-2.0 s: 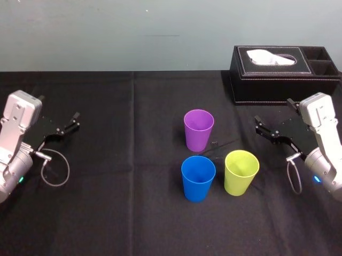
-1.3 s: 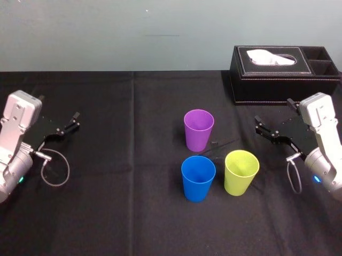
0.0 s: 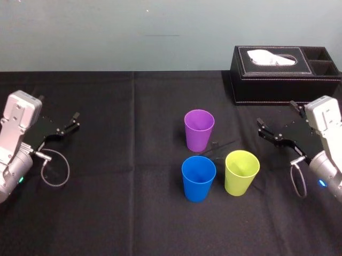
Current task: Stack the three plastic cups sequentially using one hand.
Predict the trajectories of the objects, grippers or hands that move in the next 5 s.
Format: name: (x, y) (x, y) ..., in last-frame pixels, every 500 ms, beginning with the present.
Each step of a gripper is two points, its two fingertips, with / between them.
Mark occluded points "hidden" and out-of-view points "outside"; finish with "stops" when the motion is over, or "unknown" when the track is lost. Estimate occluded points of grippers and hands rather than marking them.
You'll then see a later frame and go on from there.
robot's right gripper: (259, 119)/(289, 104) (271, 127)/(300, 110) (274, 141)/(300, 121) (273, 167)/(294, 143) (266, 186)/(286, 162) (249, 184)/(269, 161) (238, 181)/(258, 157) (230, 179)/(249, 156) (228, 179)/(247, 156) (230, 176)/(245, 158) (230, 175)/(245, 158)

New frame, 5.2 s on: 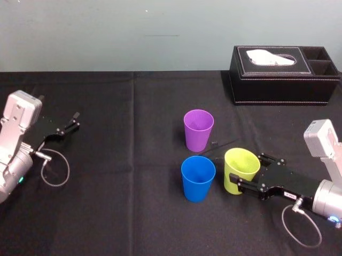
lime green plastic cup: (241, 170) (251, 157) (243, 135) (235, 112) (222, 102) (209, 102) (202, 105) (201, 107) (200, 110) (199, 113) (199, 117)
robot's right gripper: (230, 175)/(245, 158) (239, 162)/(255, 145) (238, 133)/(256, 115) (224, 115)/(241, 98) (210, 106)/(226, 89) (197, 106)/(214, 89) (191, 110)/(206, 94) (191, 112)/(206, 96) (190, 115)/(205, 98) (190, 117)/(205, 101) (188, 119)/(207, 99)

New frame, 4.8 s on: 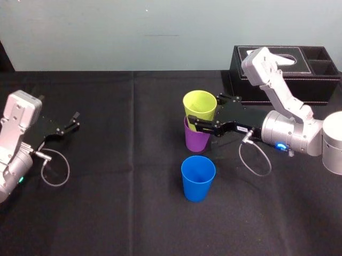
lime green plastic cup: (199, 113) (198, 123) stops
robot's right gripper: (189, 117)/(205, 100) (188, 120)/(208, 98) (191, 121)/(212, 99) (210, 136)/(229, 110) (222, 169)/(239, 141) (214, 192)/(229, 163) (205, 198)/(218, 169) (196, 195)/(210, 167) (188, 192)/(202, 164) (189, 189)/(201, 166) (190, 188)/(200, 168)

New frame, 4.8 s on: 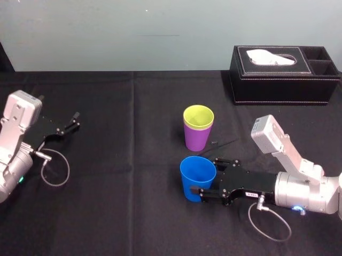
blue plastic cup: (197, 178) (198, 178) (203, 167) (209, 141) (212, 122) (213, 105) (207, 100) (204, 100) (203, 101) (202, 103) (202, 106)
robot's right gripper: (190, 188)/(200, 168) (190, 187)/(200, 168) (196, 178)/(207, 158) (201, 153)/(213, 131) (205, 123)/(219, 104) (205, 110)/(219, 93) (198, 107)/(212, 90) (196, 107)/(209, 90) (194, 111)/(207, 95) stops

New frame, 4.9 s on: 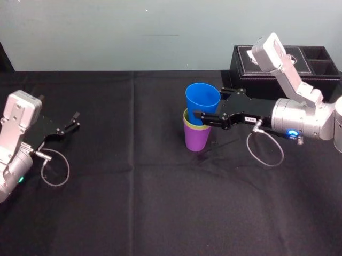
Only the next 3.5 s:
blue plastic cup: (202, 105) (201, 111) (200, 117) (199, 121) stops
robot's right gripper: (194, 112)/(207, 96) (192, 115)/(210, 93) (192, 115)/(210, 93) (201, 110)/(220, 87) (229, 98)/(253, 81) (250, 108)/(276, 93) (256, 117)/(282, 103) (256, 116)/(281, 102)

